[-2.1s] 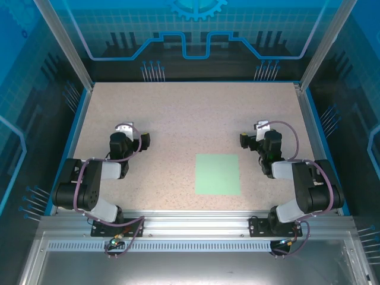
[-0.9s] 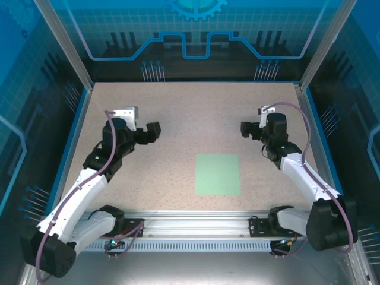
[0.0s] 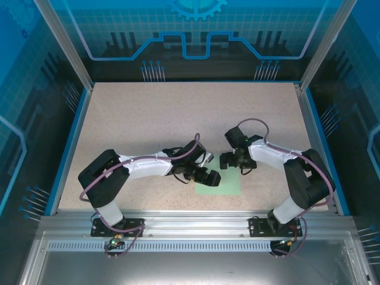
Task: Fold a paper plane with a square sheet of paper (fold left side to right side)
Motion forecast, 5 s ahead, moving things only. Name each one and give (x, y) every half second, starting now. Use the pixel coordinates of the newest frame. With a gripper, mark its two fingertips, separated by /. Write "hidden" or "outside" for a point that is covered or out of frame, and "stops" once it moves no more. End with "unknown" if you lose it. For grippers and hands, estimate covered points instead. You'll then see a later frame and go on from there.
light green paper sheet: (217, 174) (218, 174) (216, 173) (219, 158) (222, 143) (218, 136) (214, 128) (210, 123) (208, 131) (207, 139) (206, 145)
robot's left gripper: (201, 179)/(217, 183) (201, 181)/(217, 185) (201, 181)/(218, 185) (184, 151)/(200, 150) (175, 132)/(186, 128) (187, 121)/(191, 121) (197, 120)/(199, 122) (197, 125)/(197, 125) (188, 146)/(188, 146) (187, 142)/(189, 140) (193, 140)/(202, 135)
robot's right gripper: (225, 165)/(246, 165) (219, 170)/(239, 169) (215, 174)/(231, 173) (217, 170)/(221, 170) (225, 136)/(227, 136) (223, 120)/(223, 119) (216, 121)/(217, 119) (226, 124)/(237, 125) (223, 144)/(235, 149) (211, 140)/(216, 142) (209, 142)/(214, 144)

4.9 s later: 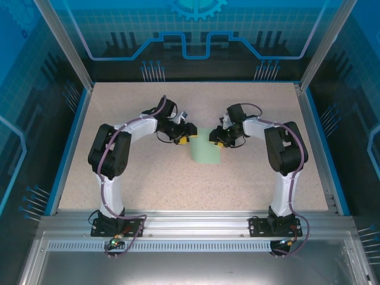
robot's left gripper: (189, 141)/(197, 136) (201, 142)/(207, 137) (202, 142)/(206, 140) (194, 140)/(202, 136) (194, 149)/(204, 145) stops
robot's right gripper: (210, 142)/(215, 144) (208, 136)/(215, 140) (206, 131)/(210, 135) (212, 135)/(212, 135) (217, 139)/(217, 140) (215, 140)/(220, 142) (224, 143)/(232, 145) (226, 147)/(232, 149) stops

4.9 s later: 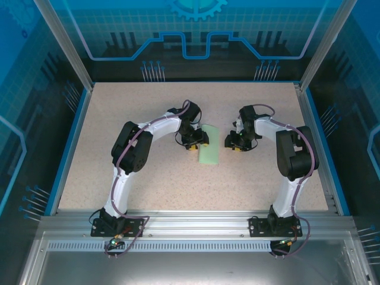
robot's left gripper: (197, 149)/(206, 146) (197, 149)/(206, 146) (197, 149)/(206, 146) (197, 149)/(206, 147) (197, 149)/(206, 147) (196, 148)/(206, 146) (201, 138)/(209, 136) (205, 146)/(212, 144) (201, 152)/(208, 149) stops
robot's right gripper: (226, 147)/(233, 149) (224, 146)/(229, 147) (218, 144)/(219, 144) (218, 143)/(219, 144) (215, 147)/(216, 148) (215, 148)/(216, 148) (215, 148)/(216, 148) (215, 148)/(216, 149) (215, 148)/(216, 148) (212, 139)/(213, 140) (208, 138)/(209, 138)

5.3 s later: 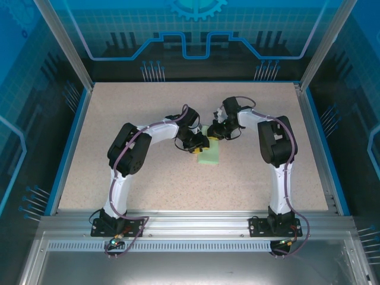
robot's left gripper: (201, 152)/(207, 149) (201, 152)/(209, 149) (202, 156)/(210, 154) (202, 168)/(210, 166) (204, 147)/(213, 143) (204, 151)/(212, 147) (204, 151)/(212, 147) (204, 151)/(213, 147) (206, 147)/(216, 143) (205, 145)/(215, 141) (206, 139)/(215, 134)
robot's right gripper: (207, 137)/(208, 138) (207, 138)/(209, 138) (207, 139)/(208, 140) (207, 139)/(208, 140) (207, 139)/(208, 140) (207, 128)/(210, 129) (217, 153)/(219, 153) (215, 159)/(216, 159) stops

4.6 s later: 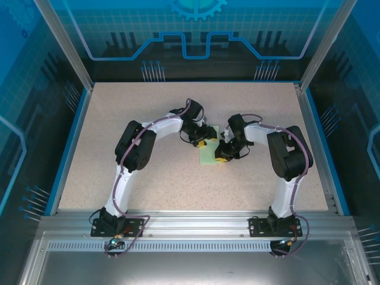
robot's left gripper: (205, 144)/(215, 140) (205, 137)/(214, 132) (207, 134)/(216, 128) (208, 130)/(216, 124) (205, 123)/(213, 117) (196, 124)/(204, 118) (207, 145)/(216, 140) (207, 145)/(215, 140) (207, 145)/(215, 140) (202, 155)/(211, 151) (196, 162)/(206, 158)
robot's right gripper: (216, 160)/(217, 160) (216, 159)/(217, 160) (216, 159)/(217, 160) (216, 159)/(217, 160) (215, 159)/(217, 160) (215, 159)/(217, 159) (214, 158)/(215, 159) (220, 138)/(222, 138) (213, 130)/(214, 131) stops

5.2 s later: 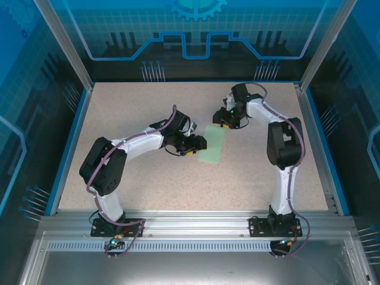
robot's left gripper: (196, 152)/(206, 149) (197, 149)/(207, 145) (197, 152)/(207, 148) (197, 153)/(208, 149) (197, 153)/(207, 149) (194, 150)/(206, 151) (202, 153)/(215, 160) (206, 151)/(218, 160) (206, 154)/(216, 162) (208, 156)/(212, 159) (210, 156)/(211, 157)
robot's right gripper: (214, 124)/(221, 126) (220, 130)/(230, 134) (217, 131)/(227, 135) (216, 131)/(224, 136) (214, 130)/(222, 134) (212, 135)/(219, 140) (208, 133)/(215, 139) stops

